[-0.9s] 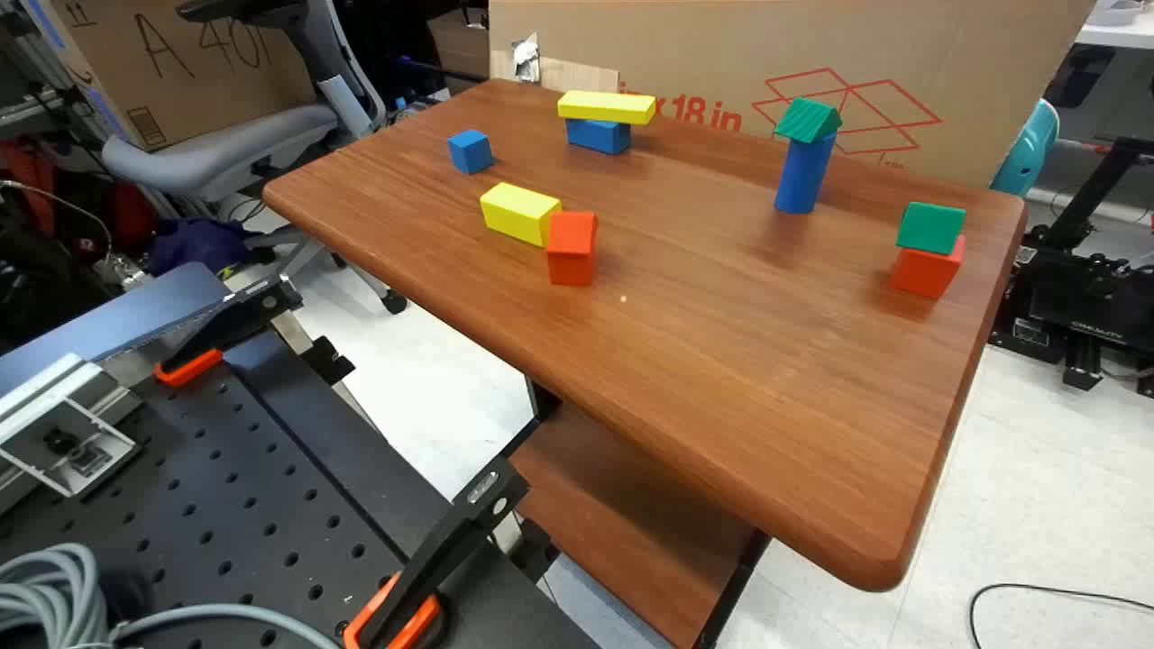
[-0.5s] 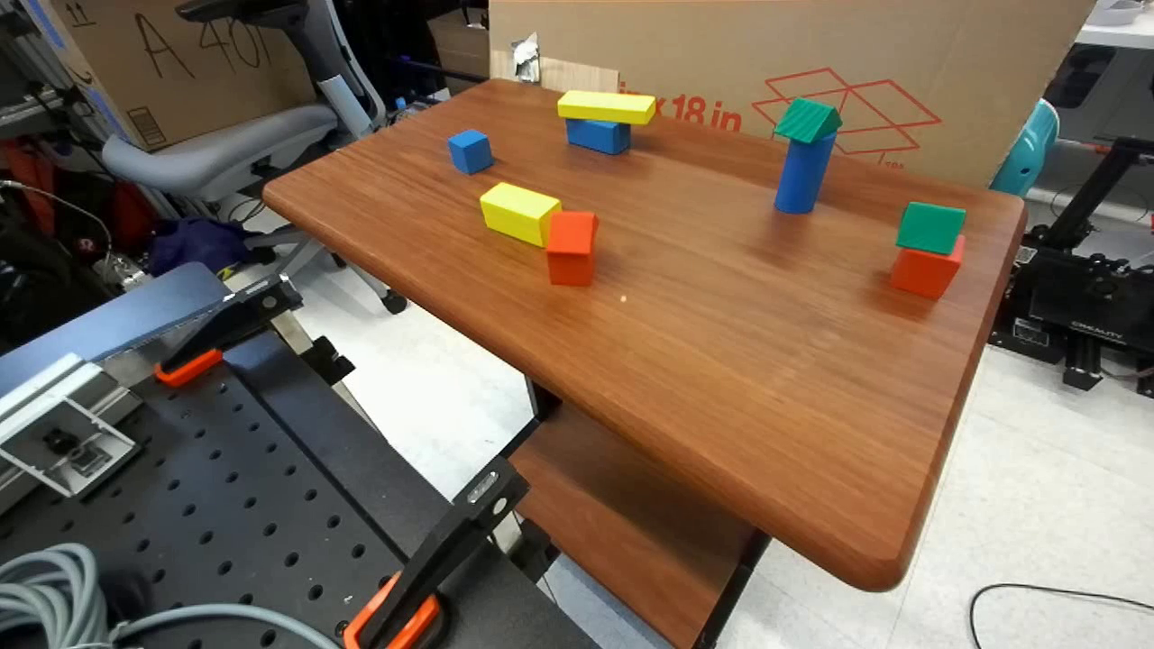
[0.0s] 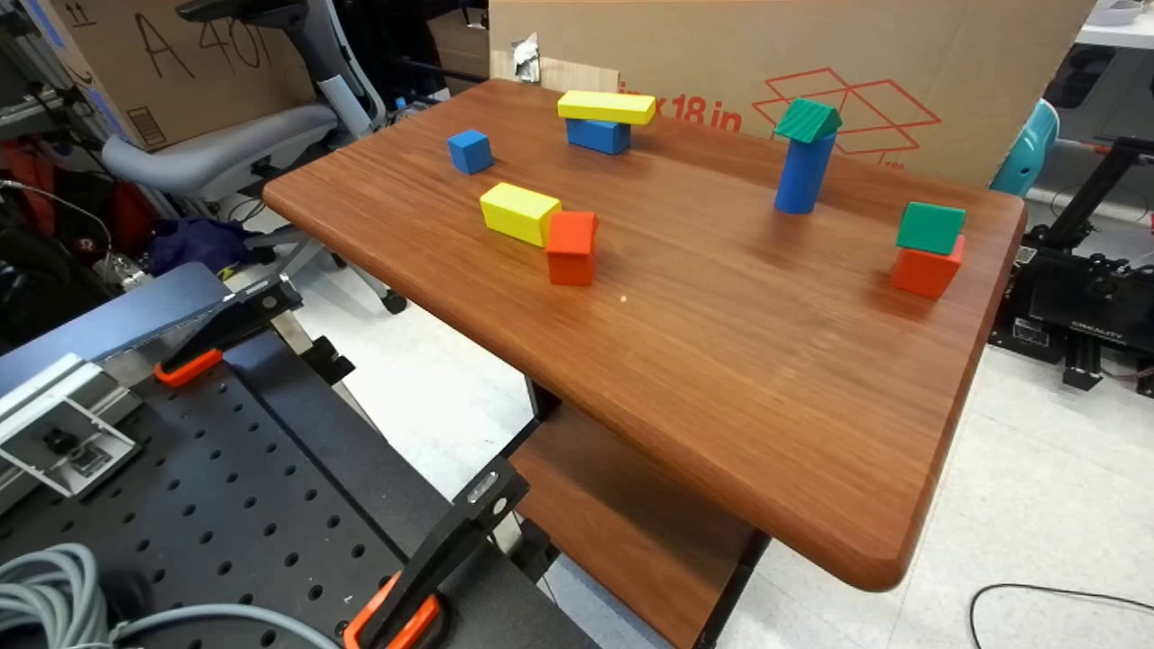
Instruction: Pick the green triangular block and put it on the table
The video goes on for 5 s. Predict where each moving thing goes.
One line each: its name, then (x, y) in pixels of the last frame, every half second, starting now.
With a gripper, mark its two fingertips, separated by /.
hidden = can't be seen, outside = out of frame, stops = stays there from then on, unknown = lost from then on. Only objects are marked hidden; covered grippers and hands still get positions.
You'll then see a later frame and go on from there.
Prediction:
black robot gripper: outside outside outside outside outside outside (776, 49)/(918, 66) (771, 83)/(888, 100) (787, 99)/(863, 114) (799, 112)/(844, 124) (782, 98)/(827, 114)

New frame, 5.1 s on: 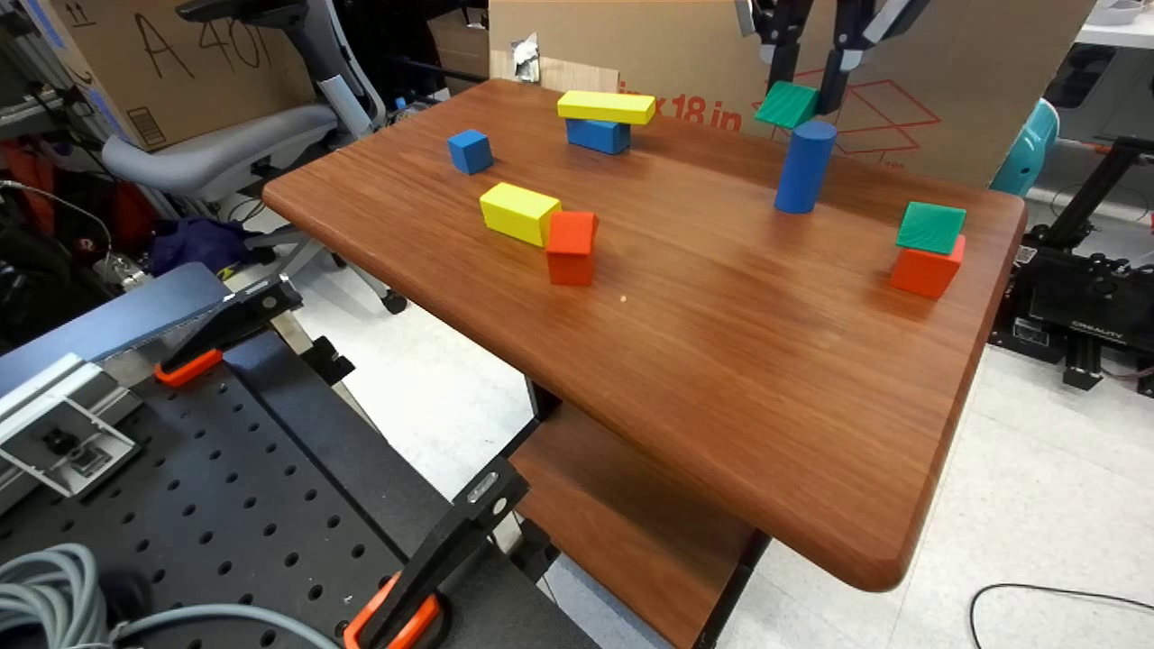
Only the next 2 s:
green triangular block: (790, 105) (761, 152) (768, 188) (777, 223) (784, 249)
black robot gripper: (779, 96)/(824, 112) (750, 143)/(797, 159) (746, 171)/(809, 188) (744, 197)/(824, 216) (743, 216)/(835, 236)

